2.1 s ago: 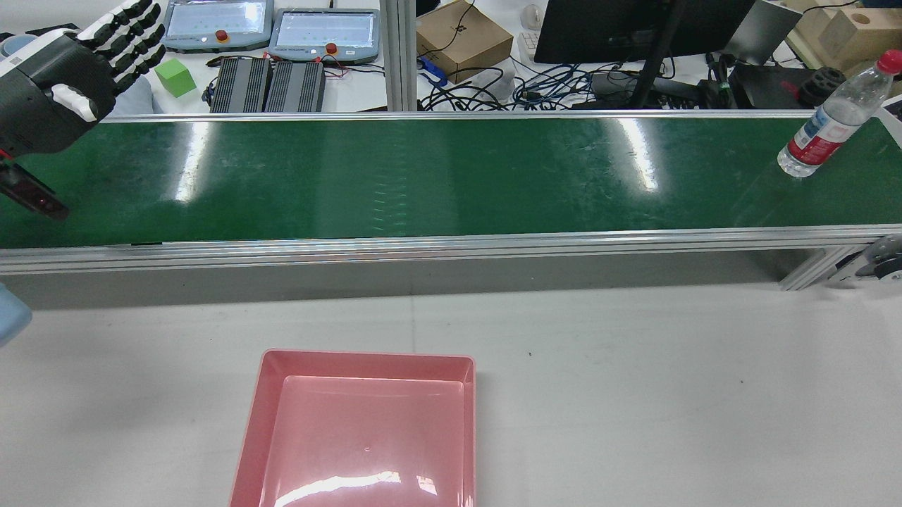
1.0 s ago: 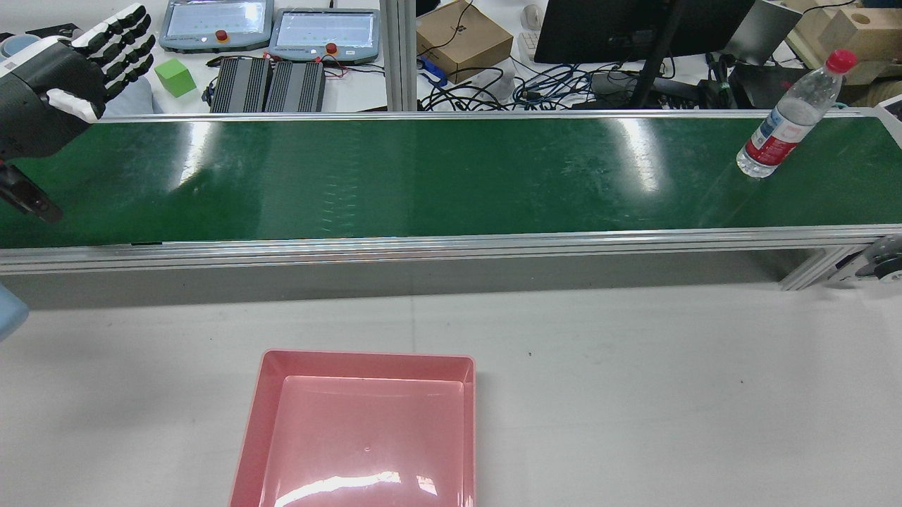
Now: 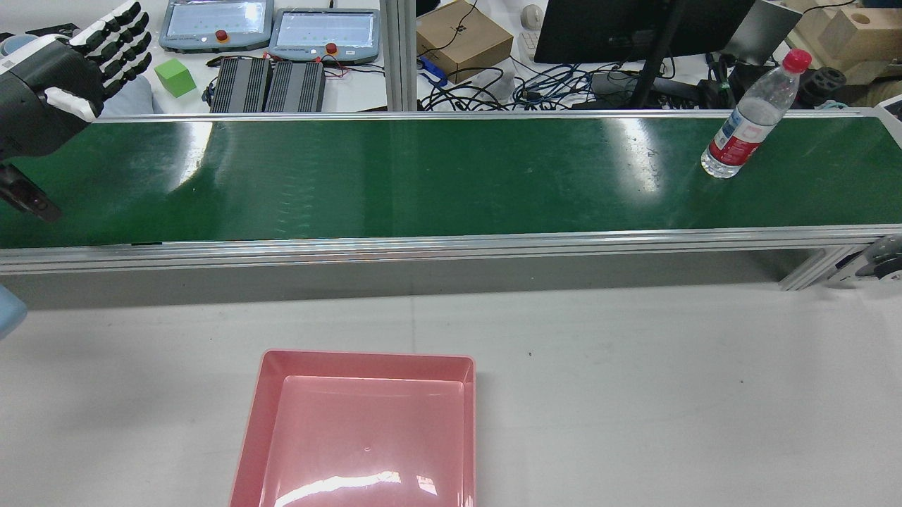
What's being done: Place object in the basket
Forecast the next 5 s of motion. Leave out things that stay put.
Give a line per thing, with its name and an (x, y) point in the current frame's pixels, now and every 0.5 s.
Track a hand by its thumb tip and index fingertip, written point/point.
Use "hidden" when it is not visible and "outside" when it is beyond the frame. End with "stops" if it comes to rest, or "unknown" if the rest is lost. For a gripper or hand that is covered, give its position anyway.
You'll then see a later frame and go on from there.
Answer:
clear plastic bottle with red cap and label: (753, 118) (732, 118) (712, 118) (692, 118) (671, 118) (650, 118) (630, 118) (609, 118) (587, 118) (564, 118) (542, 118)

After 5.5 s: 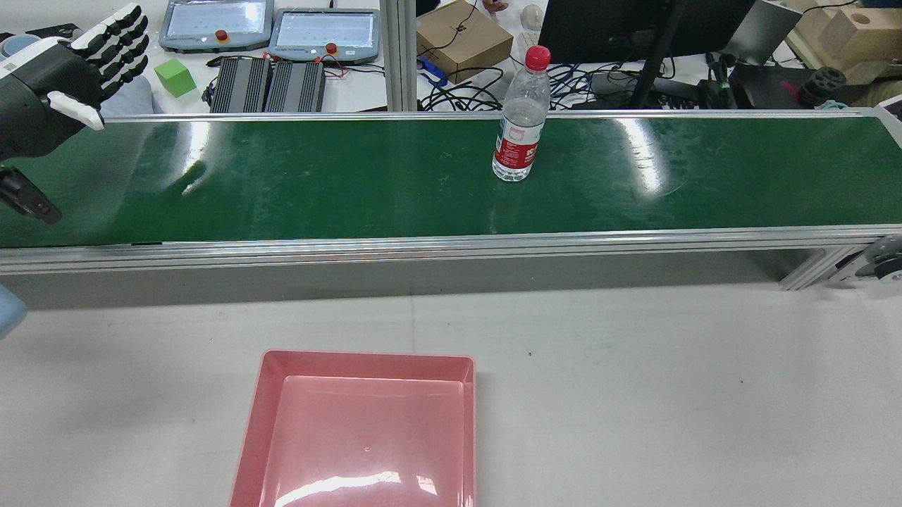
clear plastic bottle with red cap and label: (521, 118) (501, 118) (480, 118) (456, 118) (435, 118) (411, 118) (387, 118) (364, 118) (341, 118) (318, 118) (294, 118)
five-fingered robot hand: (101, 128)/(138, 7) (102, 131)/(138, 13) (103, 134)/(140, 17) (106, 134)/(138, 17) (110, 135)/(144, 18) (111, 133)/(146, 15) (111, 131)/(148, 13) (131, 134)/(165, 16) (166, 142)/(192, 24) (178, 144)/(206, 29) (190, 146)/(219, 33)

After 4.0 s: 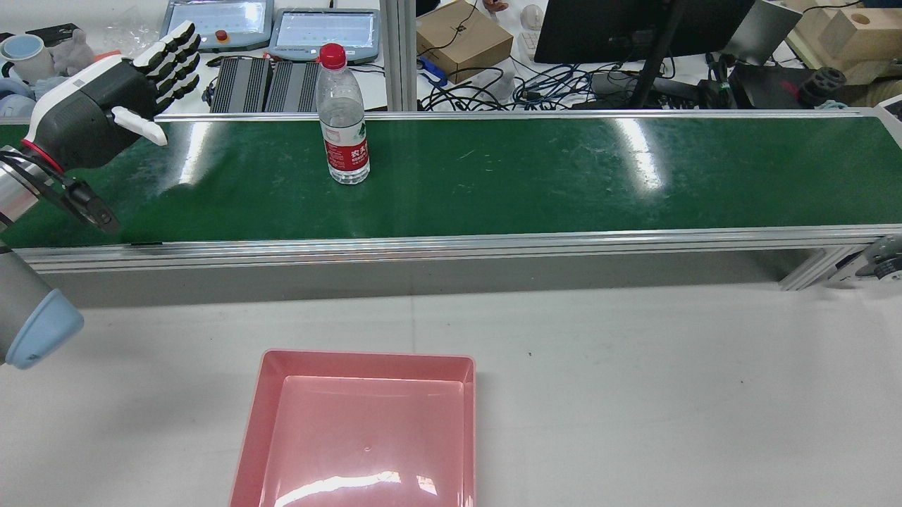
clear plastic bottle with red cap and label: (342, 118) (319, 118) (295, 118) (271, 119) (246, 119) (227, 121) (210, 122) (221, 120) (257, 116) (316, 183) (369, 264)
five-fingered robot hand: (165, 142)/(192, 24) (177, 144)/(205, 29) (190, 146)/(218, 33) (201, 148)/(229, 36) (210, 148)/(232, 35) (214, 149)/(233, 52) (218, 151)/(233, 74) (242, 152)/(255, 82) (282, 151)/(298, 77) (334, 232)/(366, 138) (384, 323)/(424, 221)

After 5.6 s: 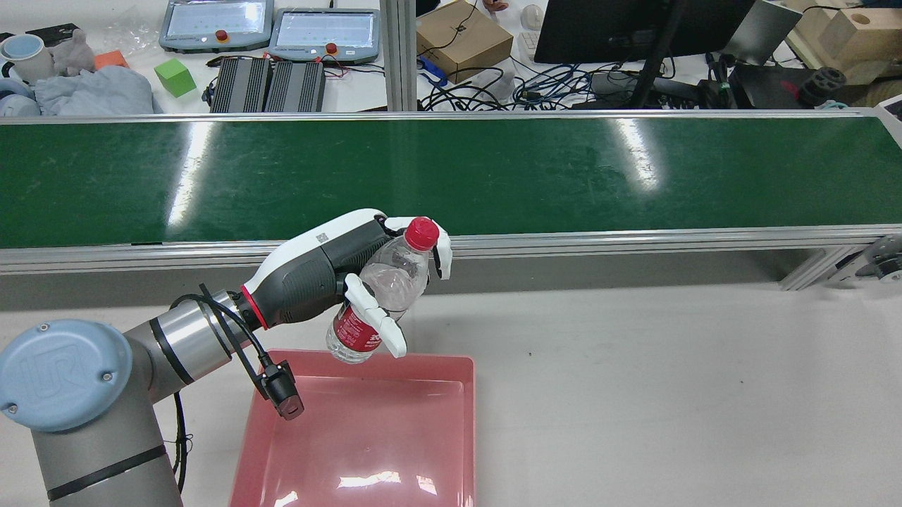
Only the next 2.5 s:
clear plastic bottle with red cap and label: (382, 293) (364, 300) (355, 458) (316, 445) stops
five-fingered robot hand: (402, 353)/(447, 254) (366, 345)/(444, 210) (338, 340)/(423, 196) (333, 311)/(420, 189) (334, 305)/(424, 189) (335, 300)/(427, 190)

